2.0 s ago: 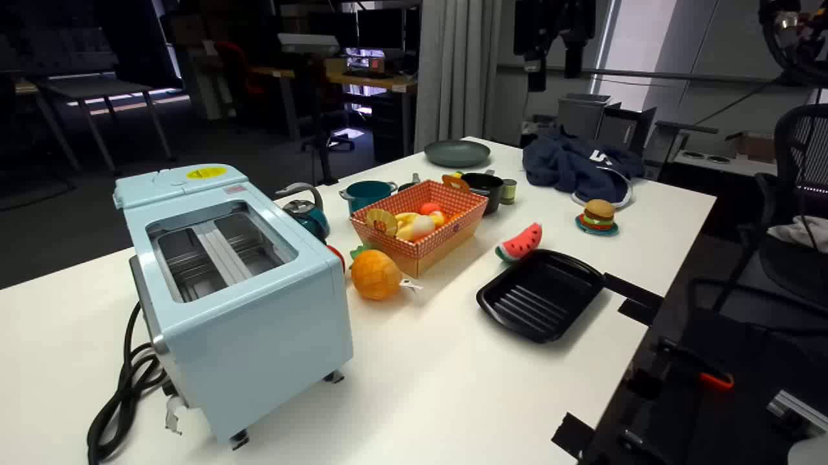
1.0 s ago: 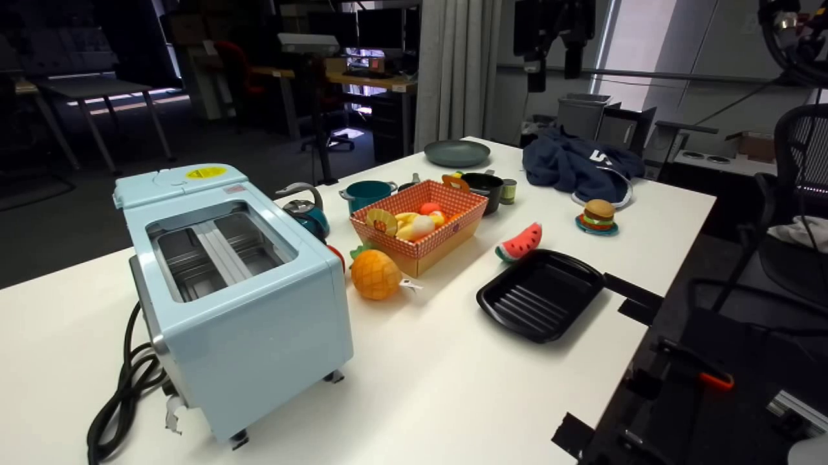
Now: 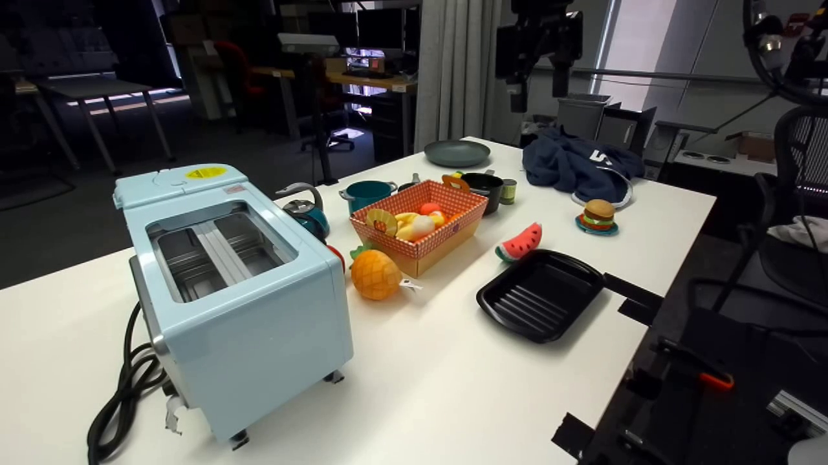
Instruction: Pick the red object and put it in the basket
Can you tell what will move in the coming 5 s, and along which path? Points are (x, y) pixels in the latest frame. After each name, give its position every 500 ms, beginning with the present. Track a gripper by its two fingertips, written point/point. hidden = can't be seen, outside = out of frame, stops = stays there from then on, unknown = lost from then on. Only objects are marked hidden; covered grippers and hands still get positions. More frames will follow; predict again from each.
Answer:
gripper: (559, 96)/(521, 111) (504, 136)/(465, 153) (471, 157)/(430, 177) (469, 156)/(428, 174) (469, 156)/(428, 175) (441, 153)/(397, 169) (386, 183)/(339, 195) (361, 206)/(316, 213) (354, 226)/(310, 230) (355, 241)/(311, 247) (349, 244)/(316, 248)

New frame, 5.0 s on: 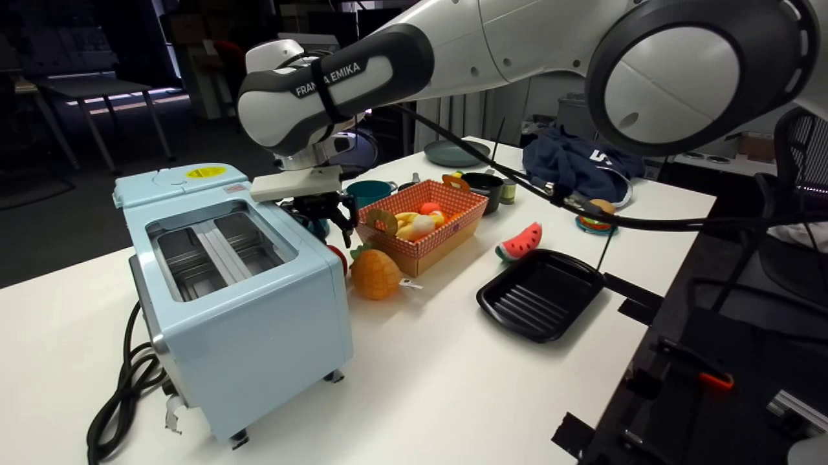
red plush fruit: (329, 262) (333, 265) (333, 264) (333, 264) (333, 264) (332, 263) (331, 262) (329, 261) (318, 234) (321, 202) (343, 169)
gripper: (349, 244)/(316, 248) (337, 244)/(327, 245) (325, 222)/(325, 222) (327, 218)/(308, 215) (357, 228)/(318, 223) (349, 250)/(309, 244) (349, 261)/(313, 256) (336, 259)/(321, 258) (320, 230)/(311, 230) (323, 196)/(314, 197) (347, 163)/(339, 163)

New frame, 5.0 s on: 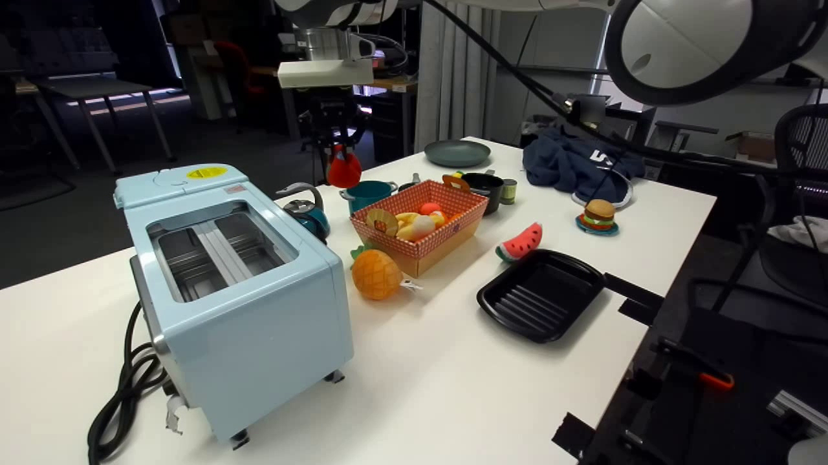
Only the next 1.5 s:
red plush fruit: (343, 169) (375, 167) (384, 192) (385, 202)
gripper: (347, 163)/(339, 163) (378, 160)/(371, 161) (387, 185)/(380, 187) (395, 199)/(377, 203)

